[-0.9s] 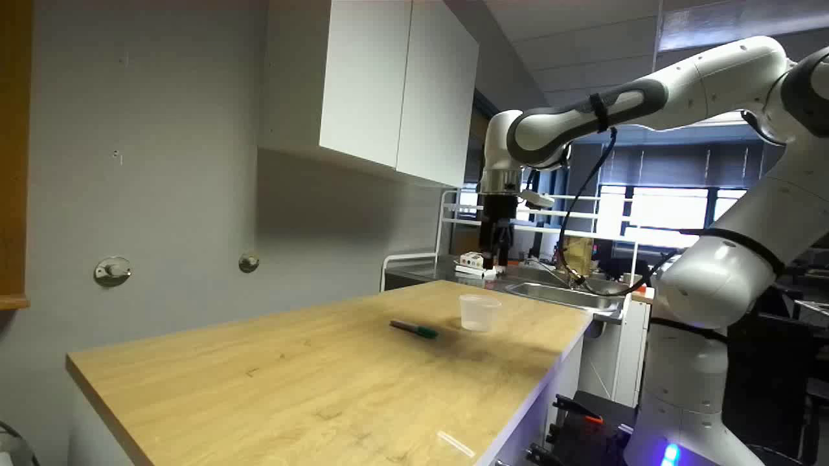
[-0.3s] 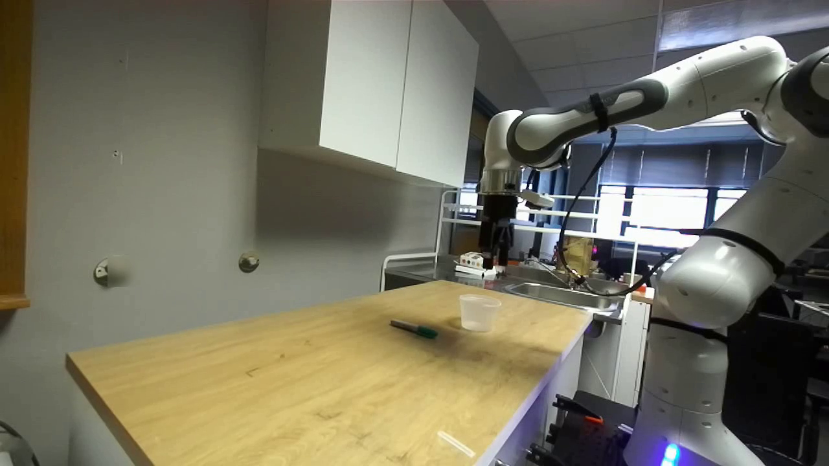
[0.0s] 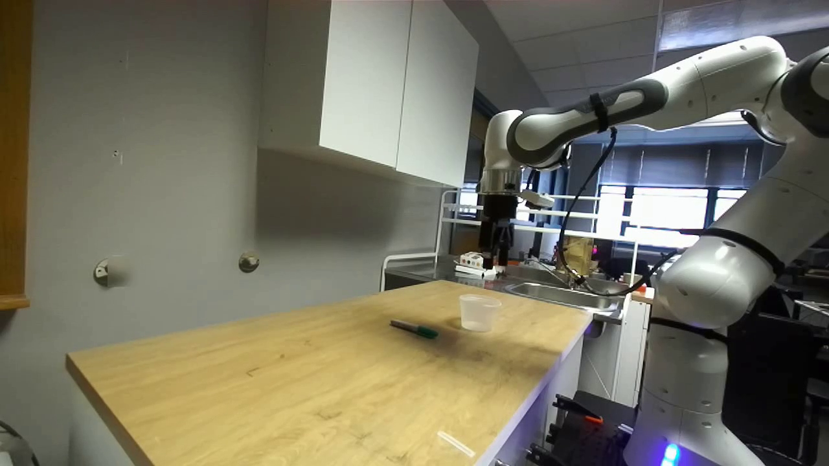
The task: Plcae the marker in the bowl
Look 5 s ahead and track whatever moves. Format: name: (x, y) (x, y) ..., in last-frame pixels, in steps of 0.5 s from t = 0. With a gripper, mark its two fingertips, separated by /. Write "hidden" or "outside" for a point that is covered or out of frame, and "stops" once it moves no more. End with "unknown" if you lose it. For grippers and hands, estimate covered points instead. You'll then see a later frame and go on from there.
green-capped marker: (413, 329) (413, 329) (413, 329) (413, 329) (413, 329) (412, 329) (411, 329) (413, 323) (425, 291) (437, 260) (459, 267)
gripper: (502, 264)/(488, 268) (496, 265)/(481, 269) (463, 269)/(449, 274) (442, 281)/(427, 287) (433, 298)/(418, 306) (430, 315)/(414, 325) (424, 326)/(414, 332) (418, 324)/(415, 326) (417, 291)/(414, 292) (442, 258)/(438, 258) (470, 266)/(465, 266)

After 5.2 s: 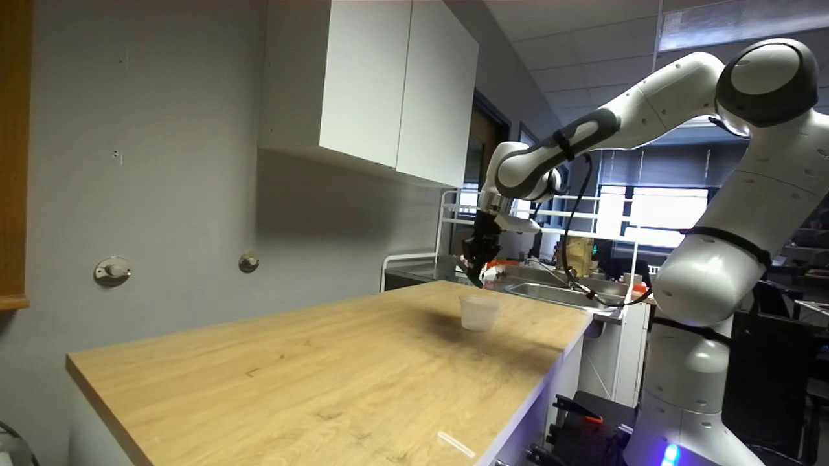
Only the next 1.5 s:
green-capped marker: (469, 273) (475, 289) (478, 298) (478, 298)
gripper: (475, 274)/(471, 274) (484, 292)/(479, 292) (487, 294)/(483, 294) (492, 287)/(478, 286)

